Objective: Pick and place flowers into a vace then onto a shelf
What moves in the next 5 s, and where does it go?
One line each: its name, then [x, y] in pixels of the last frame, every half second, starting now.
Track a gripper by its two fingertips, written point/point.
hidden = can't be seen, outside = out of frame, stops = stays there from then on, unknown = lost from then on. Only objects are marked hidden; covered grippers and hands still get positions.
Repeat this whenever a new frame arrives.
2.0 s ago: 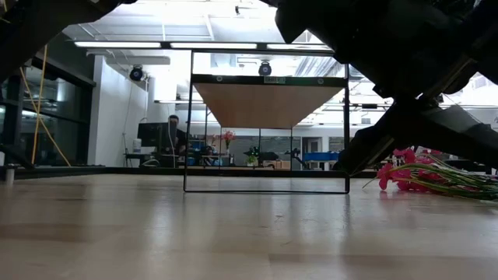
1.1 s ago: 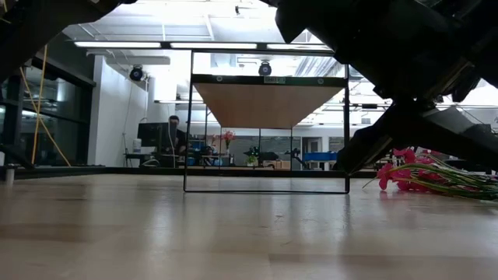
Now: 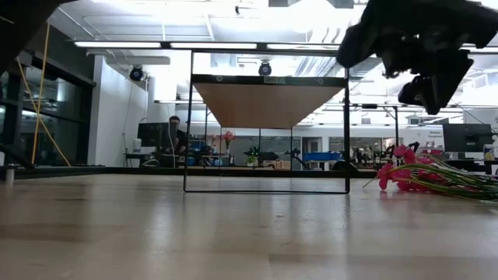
right gripper: [430, 114]/[435, 114] [445, 129]/[460, 125] [445, 140]/[465, 137] [448, 141]/[471, 139] [461, 148]/[487, 146] [464, 161]/[493, 159] [453, 174]/[483, 174] [448, 178]/[478, 181] [444, 183]/[473, 187] [438, 176]/[458, 178] [433, 169]/[442, 169]

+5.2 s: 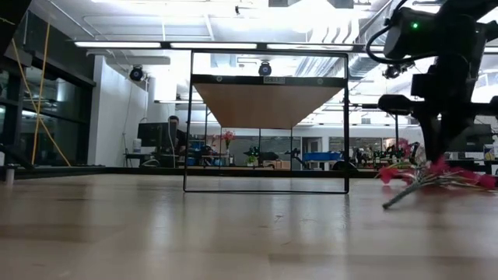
pink artificial flower bouquet: [430, 176] [425, 167] [421, 155] [418, 134] [415, 112] [412, 86] [409, 37] [394, 8] [367, 6] [347, 3] [350, 2]
right gripper: [431, 166]/[436, 165] [422, 150]/[426, 150] [413, 134]/[417, 135] [407, 117]/[411, 119] [401, 100]/[406, 102] [394, 75]/[398, 76] [394, 18]/[399, 19] outside outside outside outside

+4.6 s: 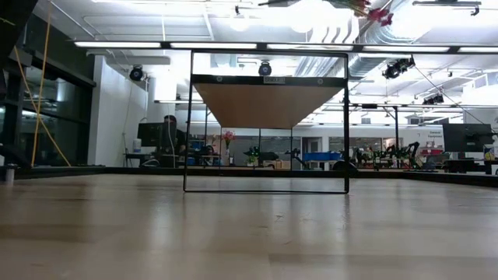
pink artificial flower bouquet: [342, 2] [352, 2] [358, 2] [367, 1] [375, 1] [379, 1] [366, 1] [354, 2] [357, 1] hidden hidden

